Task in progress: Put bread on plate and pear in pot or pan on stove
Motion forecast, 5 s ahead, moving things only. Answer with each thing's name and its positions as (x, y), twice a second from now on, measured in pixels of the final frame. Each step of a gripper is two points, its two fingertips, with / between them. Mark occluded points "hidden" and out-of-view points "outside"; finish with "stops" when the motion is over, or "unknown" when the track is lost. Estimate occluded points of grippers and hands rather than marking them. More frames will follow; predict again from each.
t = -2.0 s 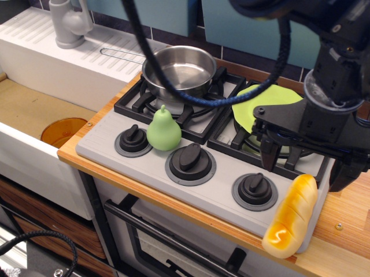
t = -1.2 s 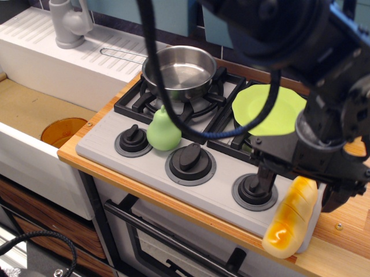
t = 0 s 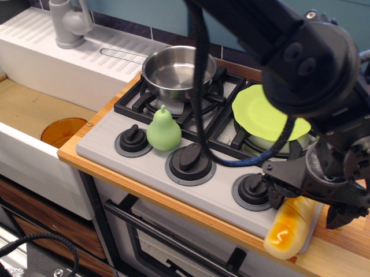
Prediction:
toy bread loaf: (293, 218) (292, 201) (291, 184) (276, 119) (272, 102) (283, 115) (286, 117) stops
black robot gripper: (275, 208)/(330, 228) (275, 190)/(324, 208) (276, 171)/(319, 188) (263, 111)/(301, 124) (258, 96)/(295, 110) (262, 108)/(305, 124) (275, 110)/(327, 129) (252, 95)/(306, 116) (218, 84)/(270, 104) (185, 73)/(233, 93) (153, 91)/(201, 107)

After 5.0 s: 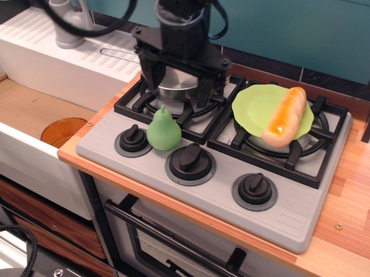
green toy pear: (164, 130) (164, 130) (164, 130) (164, 130) (165, 129) (167, 125) (177, 103) (185, 47) (182, 27) (184, 60) (186, 75)
black robot gripper: (153, 91)/(201, 107) (132, 106)/(176, 122) (140, 119)/(181, 134) (141, 126)/(183, 140) (143, 132)/(184, 145) (146, 130)/(188, 143) (155, 106)/(198, 122) (165, 51)/(204, 66) (165, 31)/(199, 44) (165, 63)/(201, 76) (169, 74)/(212, 89)

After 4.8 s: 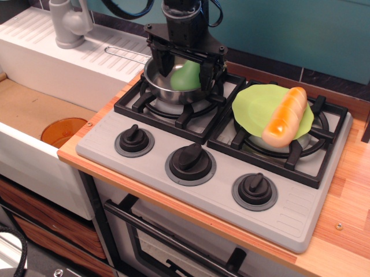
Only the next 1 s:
black robot gripper: (165, 76)/(205, 91) (176, 71)/(221, 86) (187, 66)/(237, 81)

